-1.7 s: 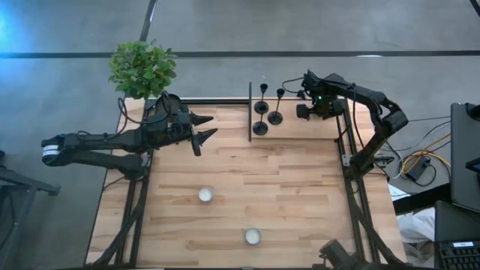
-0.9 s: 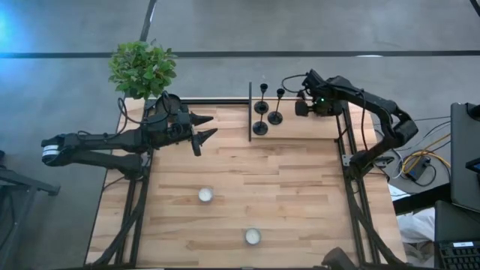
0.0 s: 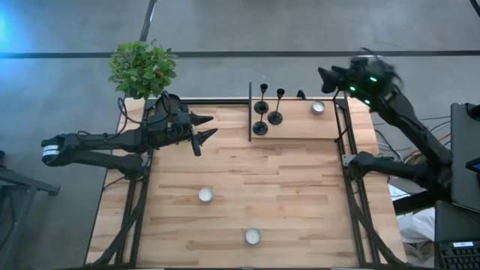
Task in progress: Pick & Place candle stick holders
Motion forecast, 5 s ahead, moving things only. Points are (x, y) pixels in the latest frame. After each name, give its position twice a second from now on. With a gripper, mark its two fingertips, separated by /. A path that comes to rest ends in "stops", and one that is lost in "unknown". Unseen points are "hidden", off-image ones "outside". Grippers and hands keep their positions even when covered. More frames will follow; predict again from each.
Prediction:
robot's right gripper: (319, 69)/(330, 68) (323, 89)/(325, 76) (278, 136)/(282, 120) (276, 162)/(281, 146) (276, 196)/(278, 180) (263, 219)/(262, 201) (260, 238)/(257, 218) (254, 244)/(251, 224) (254, 247)/(250, 228) stops

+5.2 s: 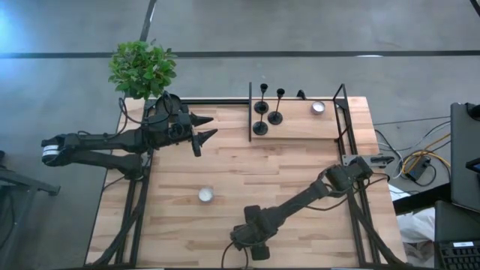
robot's right gripper: (254, 244)/(251, 229) (254, 243)/(251, 228) (256, 237)/(255, 222) (267, 213)/(269, 199) (284, 177)/(293, 167) (297, 152)/(307, 145) (304, 136)/(314, 131) (303, 124)/(315, 122) (303, 117)/(315, 115) stops

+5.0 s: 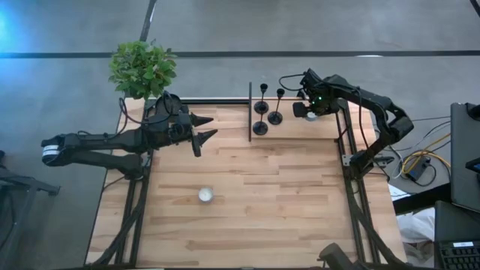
robot's right gripper: (303, 117)/(315, 116) (302, 121)/(314, 120) (301, 120)/(313, 120) (300, 120)/(312, 120) (299, 120)/(313, 120) (299, 118)/(314, 117) (303, 108)/(317, 108) (309, 108)/(320, 102) (290, 150)/(299, 134) (287, 169)/(296, 156) (294, 172)/(299, 165)

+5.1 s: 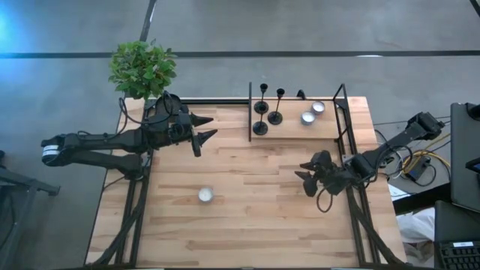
robot's left gripper: (212, 118)/(217, 129) (212, 118)/(217, 129) (212, 119)/(217, 129) (213, 119)/(217, 129) (213, 119)/(217, 129) (213, 119)/(217, 129) (215, 130)/(218, 138) (204, 168)/(205, 179) (202, 184)/(202, 195) (202, 186)/(203, 197) (193, 187)/(194, 203)
robot's right gripper: (295, 172)/(299, 166) (296, 165)/(296, 165) (298, 163)/(298, 163) (298, 164)/(298, 164) stops

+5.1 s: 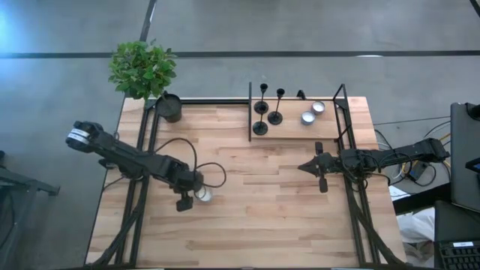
white tealight candle: (205, 195) (205, 195) (205, 195) (213, 195) (222, 193) (235, 189) (247, 188) (255, 188) (264, 188) (269, 188) (269, 188)
robot's left gripper: (191, 187)/(192, 203) (194, 192)/(193, 203) (200, 193)/(200, 198) (208, 199)/(208, 199) (216, 201)/(216, 201) (226, 192)/(226, 194) (243, 185)/(243, 191) (257, 185)/(257, 192) (267, 172)/(267, 180) (271, 146)/(272, 153) (237, 141)/(238, 149)

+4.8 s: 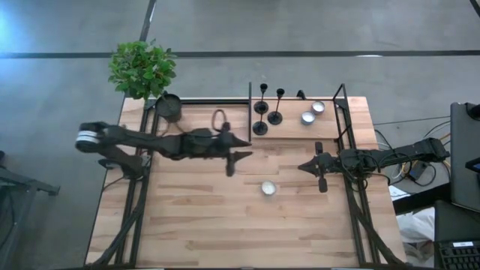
robot's left gripper: (252, 144)/(253, 151) (218, 145)/(218, 152) (200, 150)/(200, 157) (191, 154)/(191, 162) stops
robot's right gripper: (297, 168)/(297, 168) (297, 168)/(297, 168) (297, 168)/(297, 168) (297, 168)/(297, 168) (297, 168)/(297, 168) (297, 168)/(297, 168) (297, 168)/(297, 168) (297, 157)/(297, 157) (287, 163)/(287, 159) (272, 174)/(275, 156) (270, 187)/(272, 169)

